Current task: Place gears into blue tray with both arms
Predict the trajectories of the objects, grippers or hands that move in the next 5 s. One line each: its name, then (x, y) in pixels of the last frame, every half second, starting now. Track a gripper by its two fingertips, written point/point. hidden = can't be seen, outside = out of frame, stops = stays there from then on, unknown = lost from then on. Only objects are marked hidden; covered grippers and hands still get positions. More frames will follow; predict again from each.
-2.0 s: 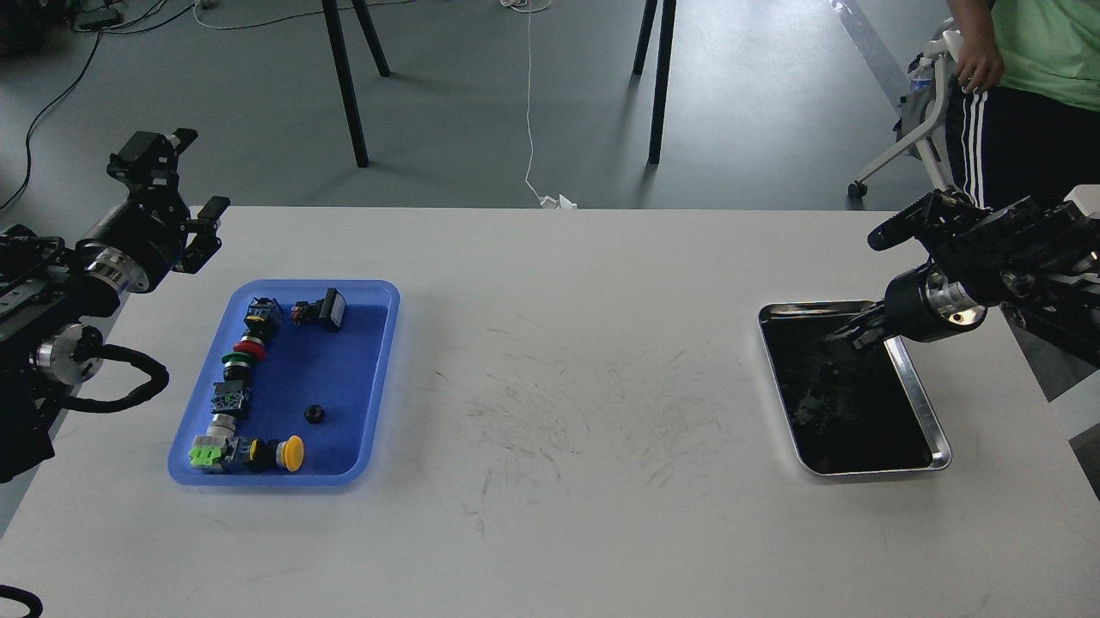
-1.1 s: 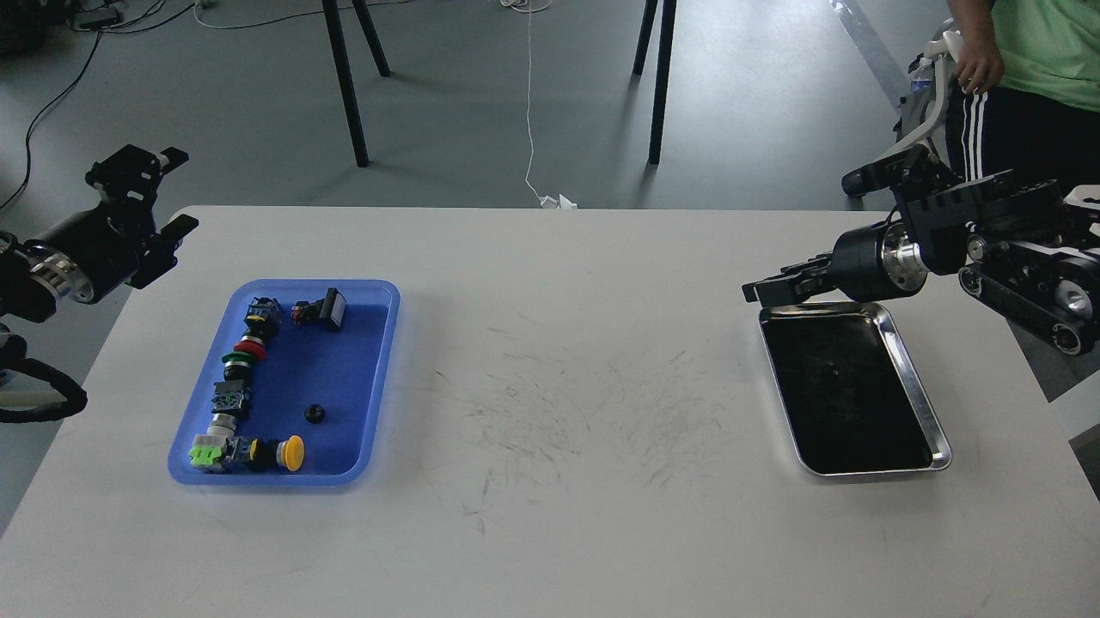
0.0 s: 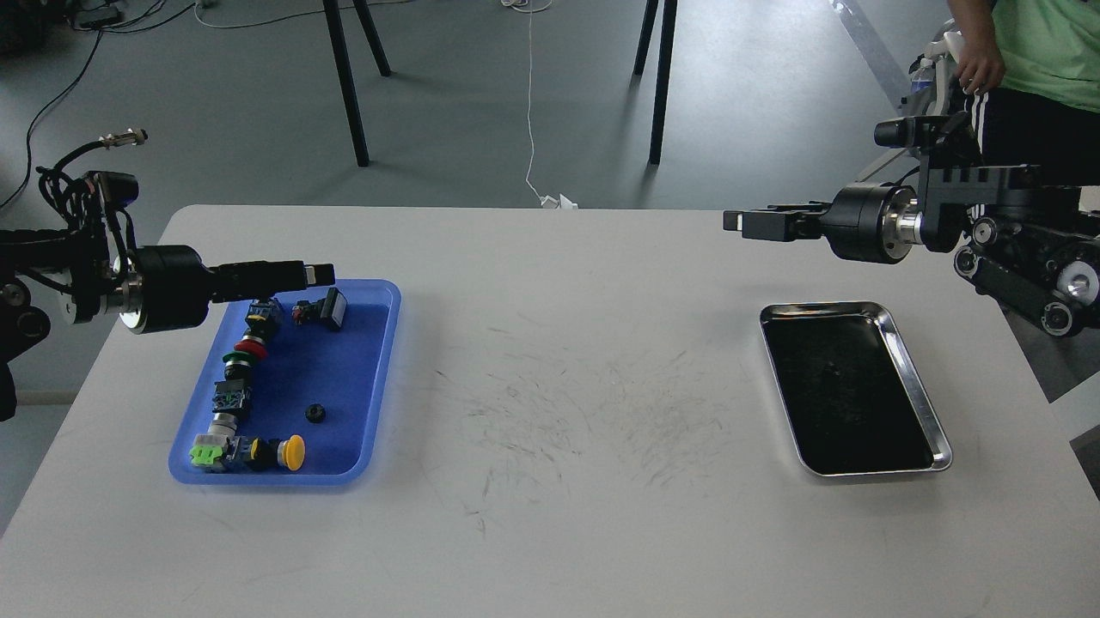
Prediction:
small black gear: (314, 414) (314, 414) (314, 414) (314, 414) (314, 414) (314, 414) (318, 417) (321, 416) (327, 373) (456, 339) (592, 373)
robot's left gripper: (331, 271)/(288, 280) (328, 319)/(281, 301) (324, 388)/(281, 359) (339, 411)/(306, 377) (335, 419)/(306, 389) (336, 416)/(317, 396) (332, 426)/(318, 410) (330, 416)/(323, 408) (326, 356)/(319, 350) (464, 326)/(458, 320) (626, 390)/(621, 383)
robot's right gripper: (728, 223)/(769, 218) (741, 136)/(772, 156) (819, 94)/(831, 138) (837, 97)/(844, 144) (836, 96)/(843, 143) (833, 97)/(841, 144) (831, 98)/(839, 144) (829, 100)/(837, 146) (827, 101)/(835, 147) (822, 97)/(830, 143) (828, 91)/(836, 137)

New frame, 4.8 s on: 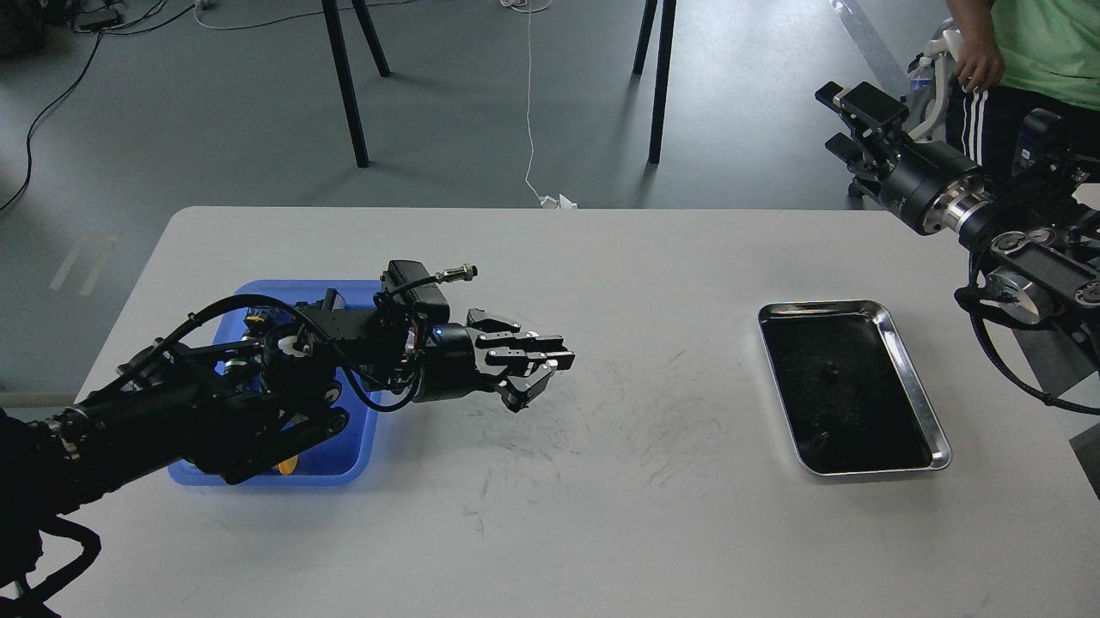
small black gear: (564, 359) (658, 407) (644, 409) stops
robot's left gripper: (580, 365)/(575, 358) (662, 405)/(655, 397) (645, 407)/(634, 396) (655, 410)/(633, 389) (632, 283)/(598, 268) (403, 92)/(370, 112) (269, 74)/(256, 126) (243, 115)/(248, 175) (251, 128)/(262, 189) stops
robot's right gripper: (824, 92)/(832, 138) (838, 89)/(847, 136) (830, 92)/(839, 138) (828, 90)/(837, 139) (809, 69)/(821, 120) (759, 99)/(781, 144) (671, 204)/(717, 201) (639, 320)/(673, 272) (653, 384)/(673, 325) (660, 428)/(676, 371) (632, 442)/(647, 385)

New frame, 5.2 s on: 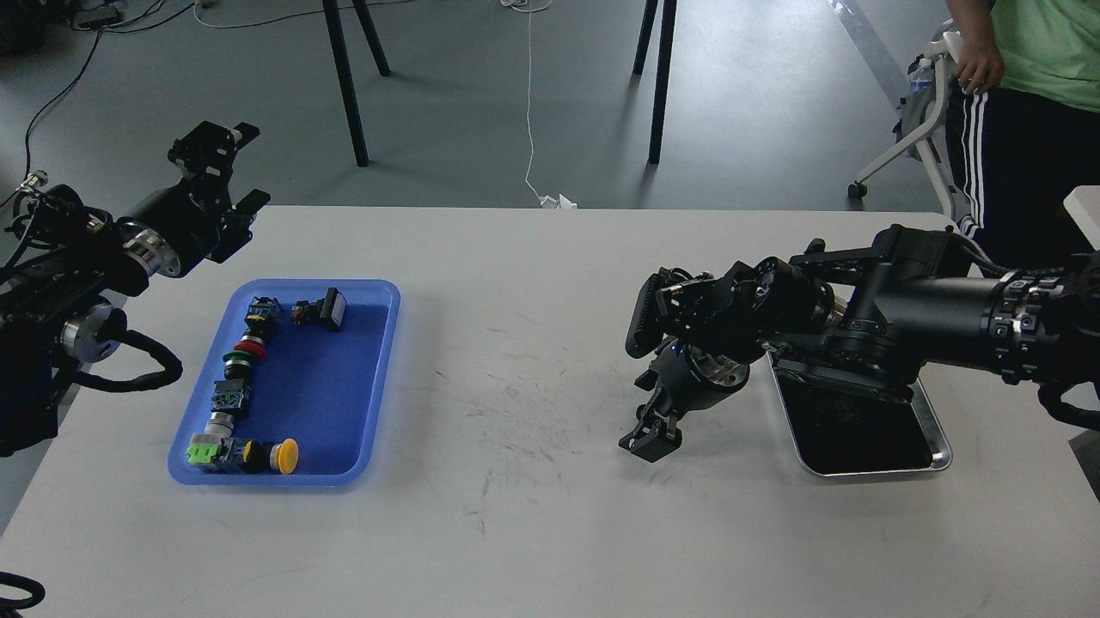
small black gear: (644, 414) (644, 414) (644, 414) (644, 414) (645, 414) (646, 414) (645, 399) (714, 371) (826, 354) (801, 445) (808, 455)
robot's left gripper: (247, 131)/(261, 192) (248, 136)/(262, 197) (248, 140)/(261, 201) (248, 143)/(261, 203) (249, 147)/(262, 207) (250, 150)/(262, 210) (250, 156)/(262, 215) (250, 164)/(262, 223) (251, 171)/(262, 230) (251, 175)/(262, 234) (256, 179)/(266, 237)
robot's right gripper: (631, 447)/(645, 394) (637, 443)/(649, 396) (645, 439)/(655, 398) (642, 432)/(649, 402) (643, 431)/(649, 407) (643, 426)/(647, 410) (643, 411)/(645, 403) (708, 334)/(711, 326) (825, 364)/(829, 355) (833, 397)/(837, 388) (839, 420)/(843, 408)

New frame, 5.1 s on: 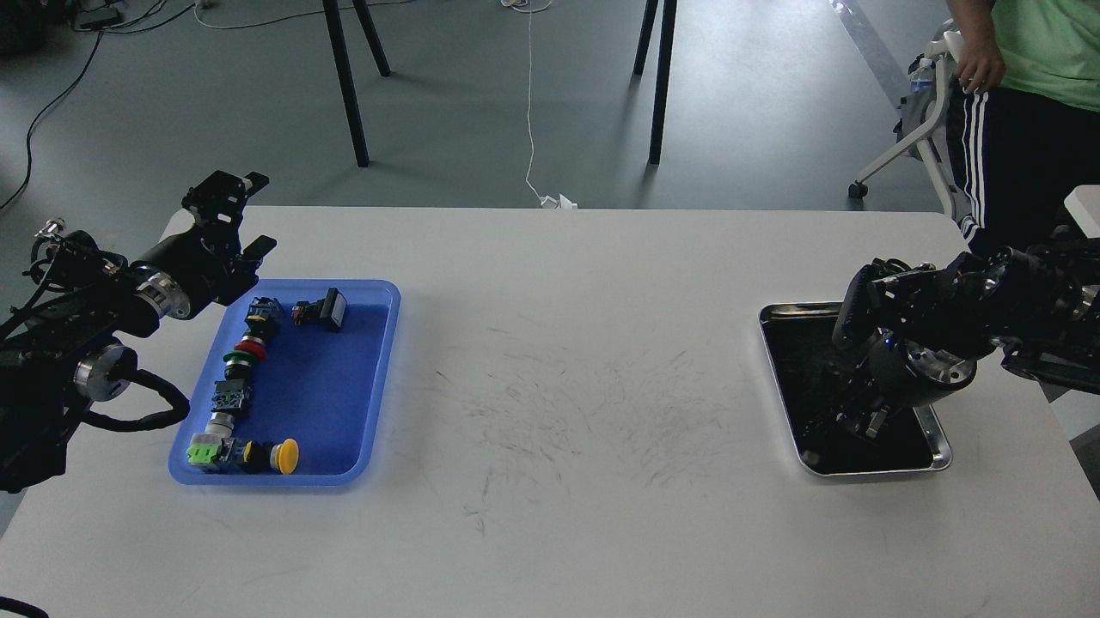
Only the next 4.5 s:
small black gear: (809, 457) (827, 441) (847, 417) stops
robot's left gripper: (258, 180)/(268, 238) (262, 181)/(272, 239) (261, 184)/(272, 242) (259, 149)/(278, 210) (274, 118)/(302, 181) (272, 102)/(301, 166) (299, 70)/(336, 135) (279, 76)/(321, 139) (273, 83)/(316, 145) (274, 94)/(315, 156)
robot's right gripper: (839, 423)/(843, 410) (844, 429)/(856, 392) (813, 315)/(847, 272) (798, 148)/(851, 133) (815, 58)/(840, 100) (731, 54)/(748, 104) (698, 48)/(695, 112) (747, 58)/(725, 126) (797, 57)/(764, 125) (796, 60)/(763, 128)

